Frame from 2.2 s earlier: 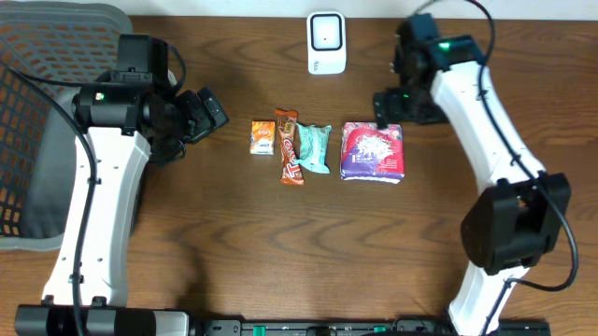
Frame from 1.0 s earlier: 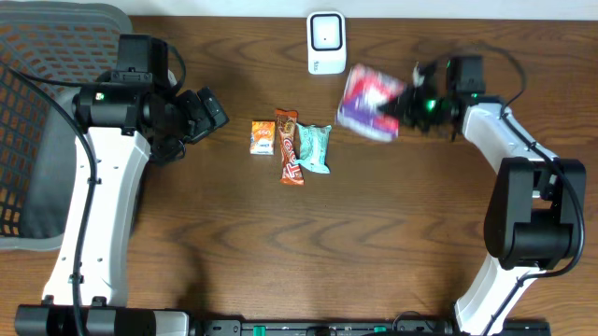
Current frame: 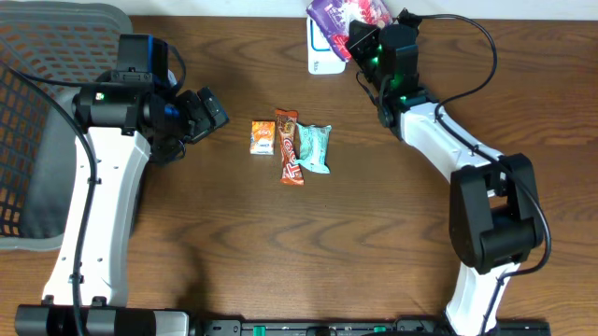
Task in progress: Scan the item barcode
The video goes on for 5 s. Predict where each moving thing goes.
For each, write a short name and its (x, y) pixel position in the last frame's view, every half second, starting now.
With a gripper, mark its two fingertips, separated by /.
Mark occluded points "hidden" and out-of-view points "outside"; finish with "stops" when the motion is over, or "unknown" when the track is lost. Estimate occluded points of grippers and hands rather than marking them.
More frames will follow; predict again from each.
purple and pink pack: (349, 21) (418, 41) (533, 104) (573, 149) stops
teal packet: (313, 148) (313, 148) (313, 148) (313, 148) (313, 148) (313, 148) (313, 148) (313, 148) hidden hidden (344, 159)
right gripper: (351, 27)/(353, 37) (423, 46)/(427, 56) (546, 104)/(551, 110) (548, 136)/(554, 141) (441, 133)/(449, 138) (335, 131)/(344, 134) (299, 149)/(317, 156) (294, 169)/(314, 169) (306, 163)/(323, 159) (317, 161)/(333, 159) (325, 164)/(342, 163)

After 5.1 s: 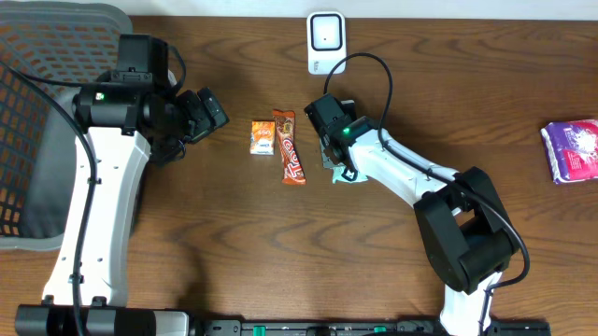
right gripper: (327, 164)/(344, 164) (327, 151)/(347, 149) (331, 180)/(355, 177) (322, 154)/(343, 152) (318, 165)/(338, 160) (314, 176)/(334, 168) (324, 168)/(341, 163) (330, 159)/(346, 158) (318, 166)/(336, 160) (310, 171)/(330, 161) (321, 161)/(336, 155)

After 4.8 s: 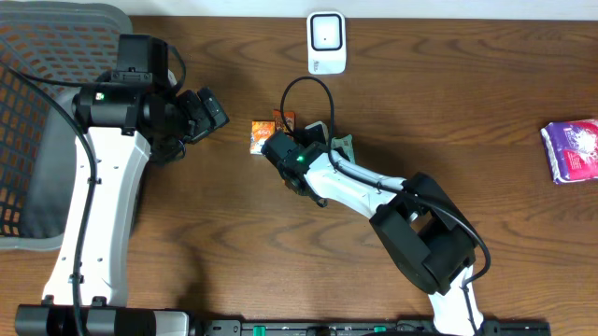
teal packet: (340, 158) (339, 144) (346, 146) (359, 158) (364, 162) (367, 165) (372, 170) (377, 175) (380, 177) stops
right gripper: (316, 168)/(335, 159) (328, 149)/(338, 149) (341, 148)/(348, 151) (361, 157)/(370, 163) (379, 150)/(390, 155) (379, 147)/(394, 150) (373, 154)/(391, 155) (367, 160)/(388, 160) (368, 162)/(390, 162) (374, 161)/(394, 162) (380, 170)/(410, 172)

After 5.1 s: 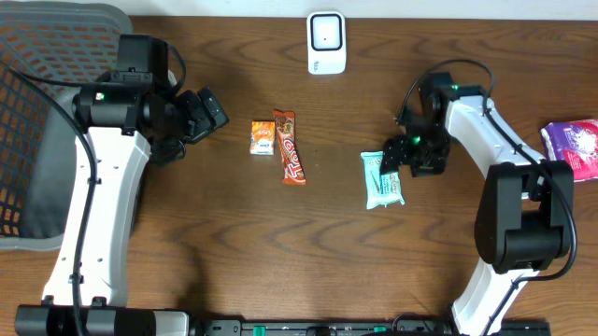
teal packet: (382, 179) (373, 178) (355, 167) (341, 145) (338, 121) (333, 78) (358, 63) (386, 50) (422, 47) (516, 109) (541, 125)
right gripper: (381, 172)/(412, 174) (367, 176)/(379, 178) (353, 164)/(362, 169) (340, 140)/(346, 145) (339, 118)/(345, 124) (337, 78)/(344, 86) (365, 62)/(371, 70) (394, 48)/(401, 55) (431, 41)/(440, 50) (520, 81)/(543, 102) (475, 103)/(502, 119)

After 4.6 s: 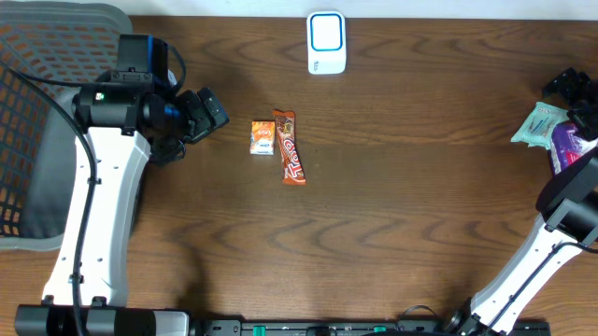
red candy bar: (290, 147) (290, 147) (290, 147) (290, 147) (289, 148) (284, 151) (280, 157) (279, 163) (282, 166) (280, 164) (281, 130)
right gripper: (544, 91)/(571, 116) (450, 107)/(476, 120) (356, 123)/(382, 124) (282, 136)/(307, 129) (285, 141)/(305, 139) (282, 161)/(292, 161) (280, 157)/(288, 161) (282, 157)/(288, 162) (286, 161)/(292, 166) (283, 159)/(289, 164) (280, 131)/(287, 135)

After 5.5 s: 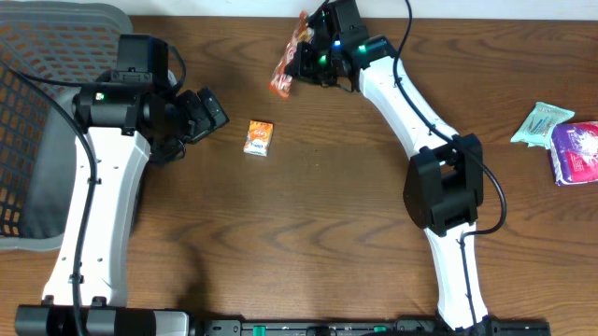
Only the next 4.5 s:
red candy bar: (291, 56) (311, 25) hidden (428, 37) (520, 88) (566, 103) (578, 96) stops
right gripper: (287, 67)/(295, 73) (314, 28)/(322, 24) (356, 21)/(365, 20) (427, 32)/(434, 41) (509, 82)/(518, 93) (499, 94)/(518, 113) (417, 87)/(449, 113) (303, 108)/(336, 116) (263, 129)/(285, 139) (254, 139)/(265, 145)

